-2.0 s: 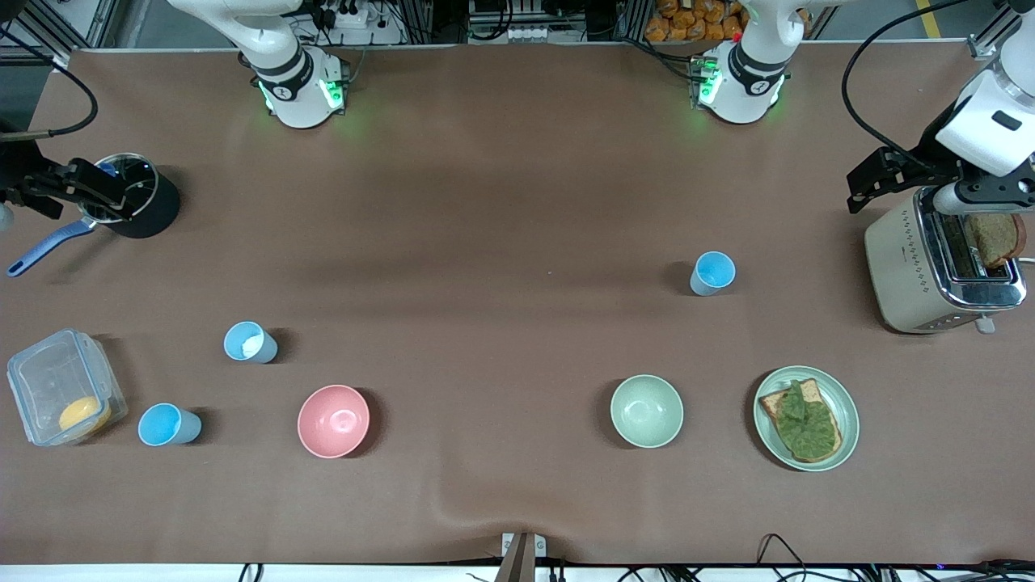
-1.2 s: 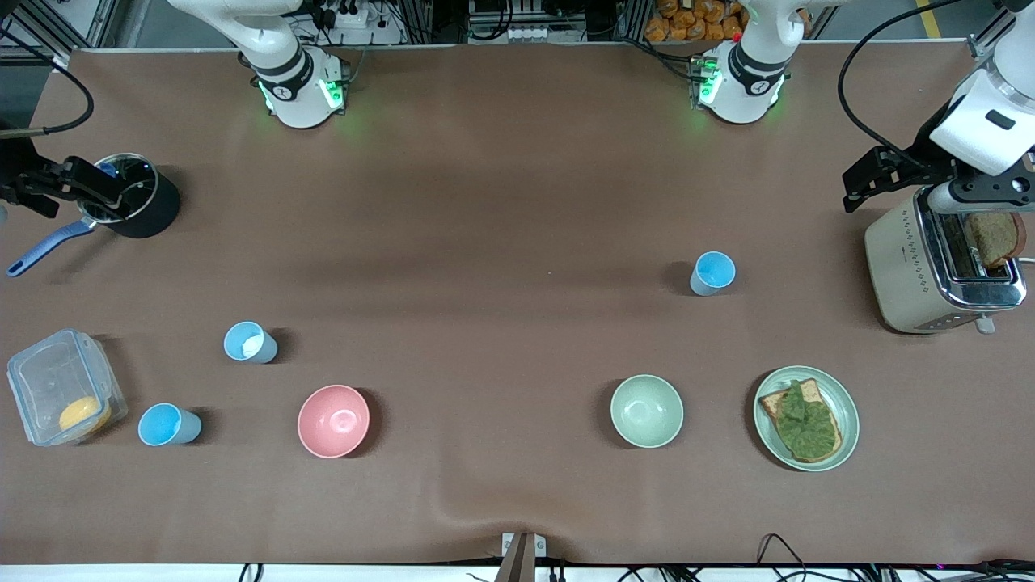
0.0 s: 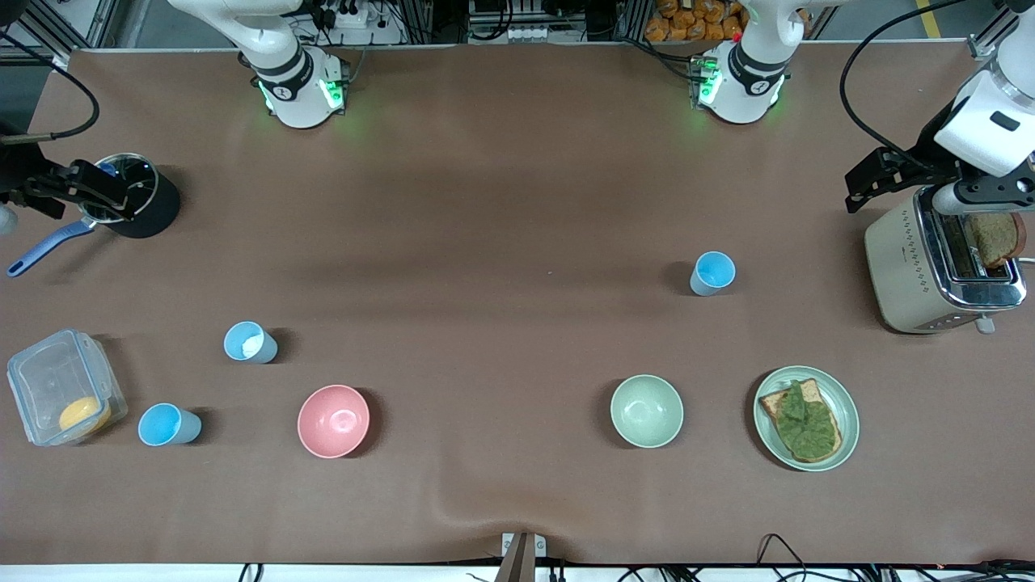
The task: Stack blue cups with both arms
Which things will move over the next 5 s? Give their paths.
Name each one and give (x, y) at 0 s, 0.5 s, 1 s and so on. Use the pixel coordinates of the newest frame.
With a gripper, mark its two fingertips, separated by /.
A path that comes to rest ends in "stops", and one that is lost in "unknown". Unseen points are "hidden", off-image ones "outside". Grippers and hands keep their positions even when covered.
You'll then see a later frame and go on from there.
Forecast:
robot's right gripper: (65, 212)/(130, 214) (70, 210)/(134, 212) (74, 211)/(139, 212) (85, 215)/(149, 214) (93, 220)/(156, 220) (107, 222)/(170, 219) (144, 260)/(202, 256) (189, 320)/(240, 316) (222, 358)/(268, 351) (232, 352)/(276, 346) (235, 346)/(278, 339)

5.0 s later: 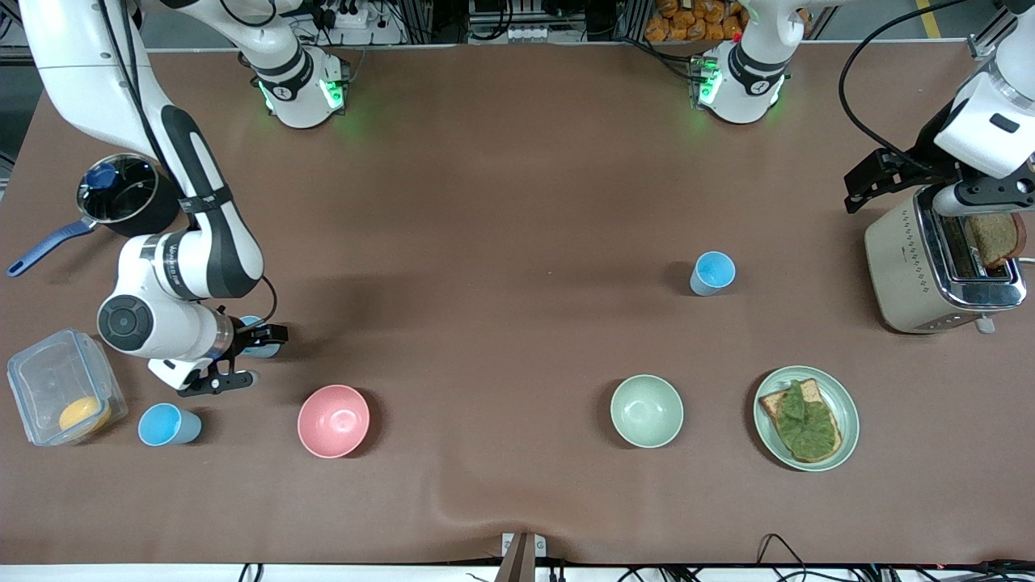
blue cup with white contents: (252, 338) (252, 338) (254, 338) (253, 343) (285, 343) hidden hidden (527, 260) stops
robot's left gripper: (851, 208)/(917, 204) (848, 207)/(915, 204) (848, 206)/(915, 203) (850, 207)/(916, 203) (851, 207)/(917, 203) (852, 207)/(918, 203) (853, 207)/(919, 203) (859, 206)/(924, 201) (851, 204)/(916, 199) (842, 212)/(906, 208) (807, 233)/(869, 232)
robot's right gripper: (235, 346)/(278, 339) (233, 342)/(276, 335) (247, 339)/(278, 334) (263, 338)/(264, 338) (273, 345)/(275, 344) (414, 309)/(416, 309) (534, 265)/(535, 265) (535, 261)/(537, 261) (528, 263)/(552, 262) (442, 269)/(494, 275) (267, 303)/(322, 310)

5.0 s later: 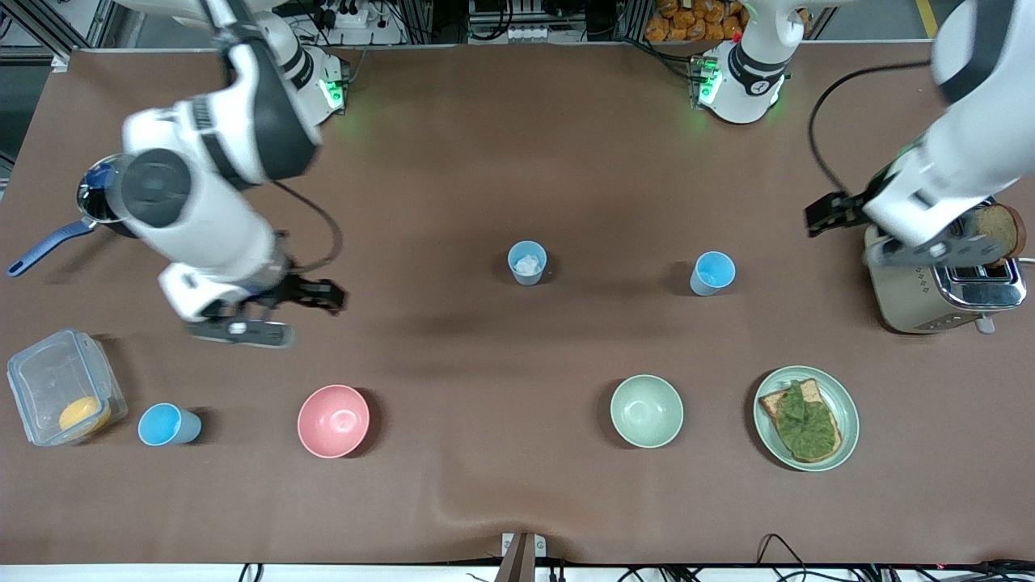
empty blue cup: (712, 273) (712, 273) (712, 273) (712, 273) (712, 273) (698, 269) (682, 265) (660, 258) (580, 239) (528, 240) (525, 251)
robot's left gripper: (813, 231)/(875, 229) (784, 240)/(842, 241) (745, 269)/(796, 271) (724, 275)/(770, 279) (715, 266)/(758, 270) (715, 269)/(747, 272) (730, 275)/(732, 276) (681, 258)/(683, 258) (594, 235)/(595, 235) (543, 242)/(544, 242) (543, 250)/(545, 250)
robot's right gripper: (278, 303)/(334, 310) (163, 255)/(224, 259) (80, 214)/(145, 218) (67, 199)/(129, 203) (14, 186)/(81, 185) (11, 189)/(80, 190) (14, 195)/(85, 196) stops

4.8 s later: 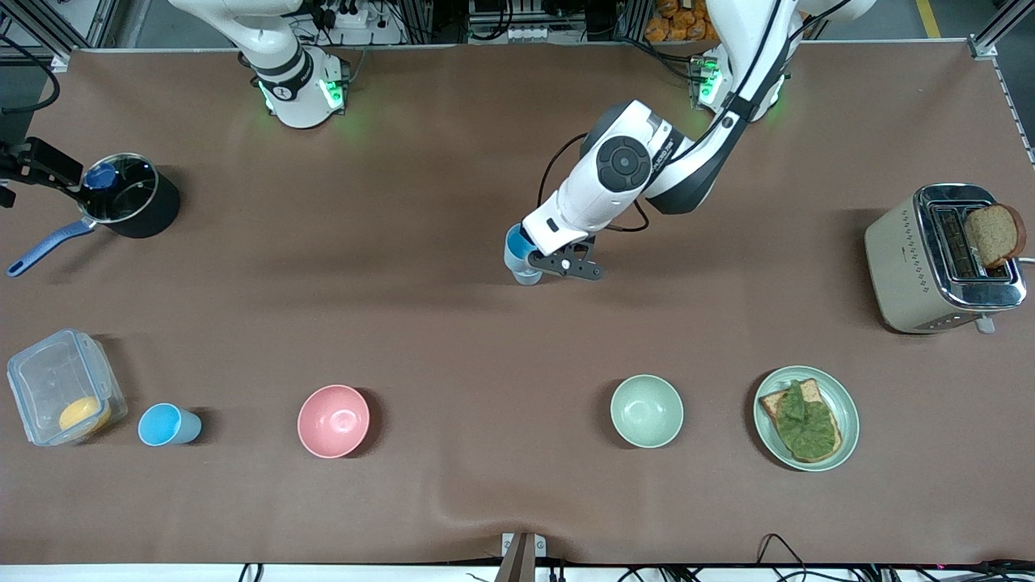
robot's left gripper: (541, 248)/(542, 248) (545, 251)/(547, 252) (546, 252)/(547, 252) (540, 254)/(563, 258) (563, 265)/(609, 270) (716, 240)/(766, 240) (826, 196)/(889, 191) (857, 177)/(924, 170) (854, 181)/(921, 174) (863, 182)/(932, 174) (835, 180)/(903, 174)
robot's right gripper: (15, 201)/(86, 198) (16, 201)/(86, 198) (17, 200)/(88, 197) (17, 199)/(87, 196) (18, 199)/(88, 196) (20, 200)/(90, 197) (20, 196)/(90, 193) (21, 194)/(91, 190) (13, 184)/(84, 181) stops

